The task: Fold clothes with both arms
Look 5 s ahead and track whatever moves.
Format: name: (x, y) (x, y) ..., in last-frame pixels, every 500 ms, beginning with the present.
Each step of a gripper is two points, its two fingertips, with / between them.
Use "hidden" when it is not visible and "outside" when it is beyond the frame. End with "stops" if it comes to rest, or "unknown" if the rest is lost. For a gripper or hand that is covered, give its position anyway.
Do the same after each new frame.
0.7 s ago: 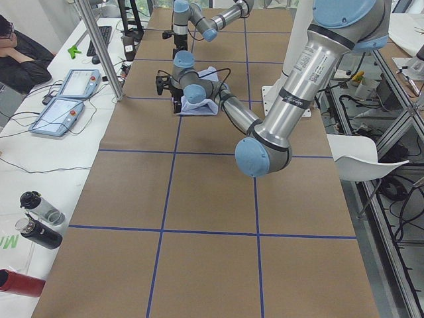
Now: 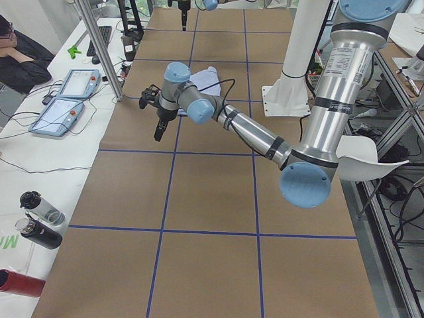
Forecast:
robot's left gripper: (158, 137)/(165, 123) (156, 175)/(167, 158) (157, 204)/(170, 184) (163, 229)/(173, 206) (166, 234)/(175, 211) (178, 223)/(183, 201) (185, 226)/(191, 203) stops
robot's right gripper: (184, 34)/(185, 27) (199, 13)/(197, 8) (207, 6)/(206, 1) (211, 7)/(210, 1) (213, 7)/(212, 2) (213, 7)/(213, 3) (213, 7)/(213, 3) (213, 7)/(214, 3) stops

